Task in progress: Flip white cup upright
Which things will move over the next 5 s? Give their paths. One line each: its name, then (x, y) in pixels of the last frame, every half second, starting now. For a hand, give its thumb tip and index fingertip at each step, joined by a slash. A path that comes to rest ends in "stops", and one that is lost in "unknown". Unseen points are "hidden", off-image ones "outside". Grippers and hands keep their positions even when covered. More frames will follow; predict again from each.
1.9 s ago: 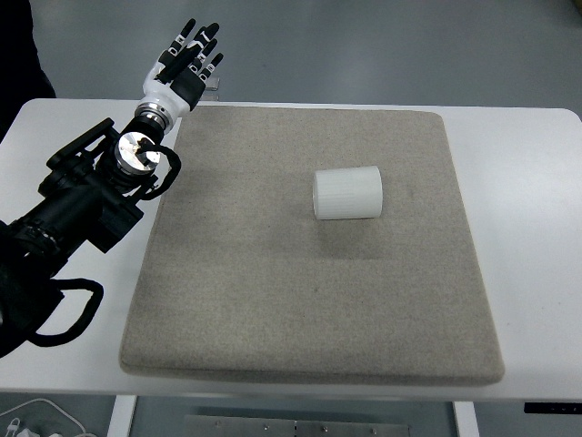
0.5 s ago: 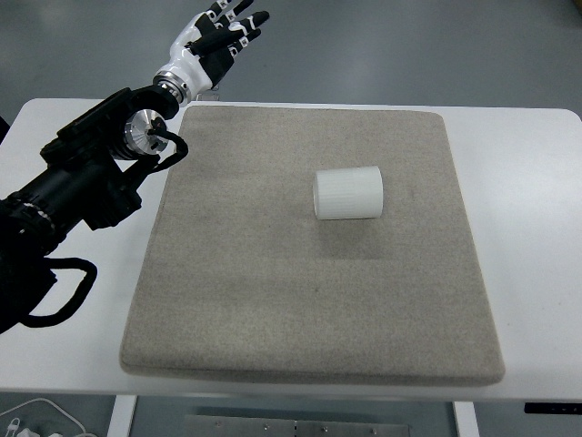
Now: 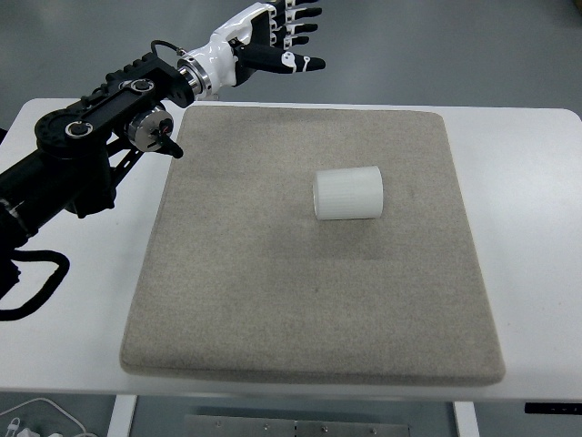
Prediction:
white cup: (348, 193) (348, 193) (348, 193) (348, 193) (348, 193) (348, 194) (347, 195) (347, 198) (350, 174) (318, 118) (292, 87)
black and white five-fingered robot hand: (324, 65)/(317, 0) (346, 129)/(368, 62) (340, 189)/(376, 132) (338, 199)/(376, 148) (337, 209)/(375, 161) (337, 217)/(376, 167) (337, 221)/(377, 171) (339, 221)/(376, 176) (347, 197)/(376, 147) (316, 141)/(330, 84) (289, 110)/(291, 47)

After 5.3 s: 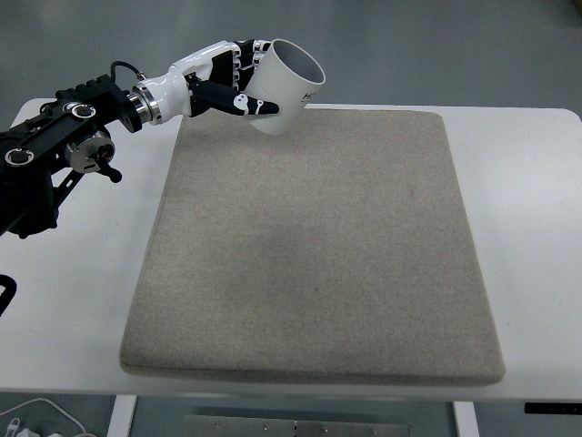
white cup: (283, 86) (262, 86) (263, 121) (268, 131) (267, 140) (266, 150) (258, 158) (247, 161) stops
black and white five-fingered robot hand: (277, 109)/(276, 44) (257, 112)/(247, 44) (262, 143)/(247, 84) (269, 151)/(252, 97) (270, 159)/(252, 107) (270, 167)/(251, 117) (269, 165)/(255, 109) (266, 156)/(249, 96) (237, 95)/(212, 52) (209, 35)/(175, 7) (210, 45)/(181, 24)

